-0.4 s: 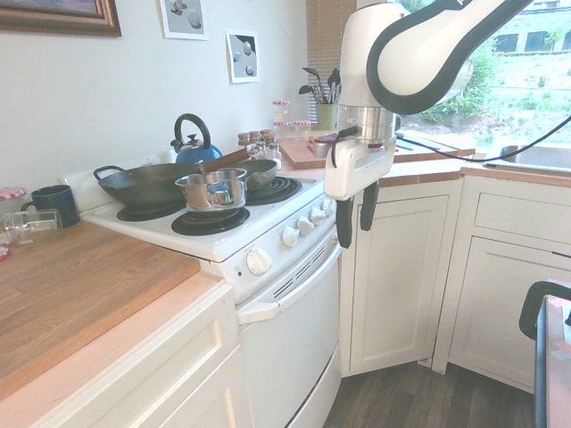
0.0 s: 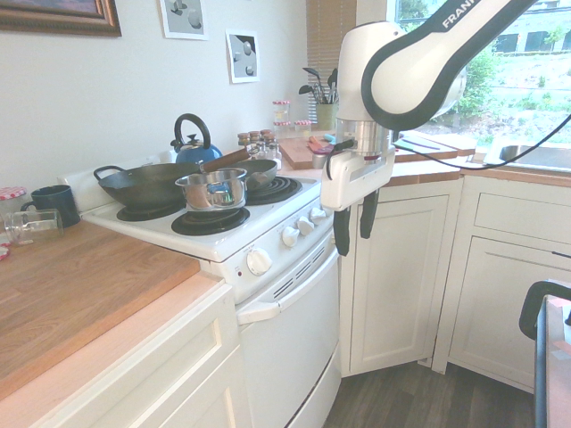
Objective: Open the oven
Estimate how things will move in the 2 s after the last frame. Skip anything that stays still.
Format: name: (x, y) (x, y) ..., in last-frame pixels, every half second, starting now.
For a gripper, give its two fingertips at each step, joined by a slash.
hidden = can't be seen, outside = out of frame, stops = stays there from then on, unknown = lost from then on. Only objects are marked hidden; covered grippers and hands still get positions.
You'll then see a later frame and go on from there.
robot gripper: (344, 255)/(365, 238) (306, 259)/(328, 243) (285, 272)/(308, 258) (296, 280)/(315, 265) (307, 287)/(322, 272)

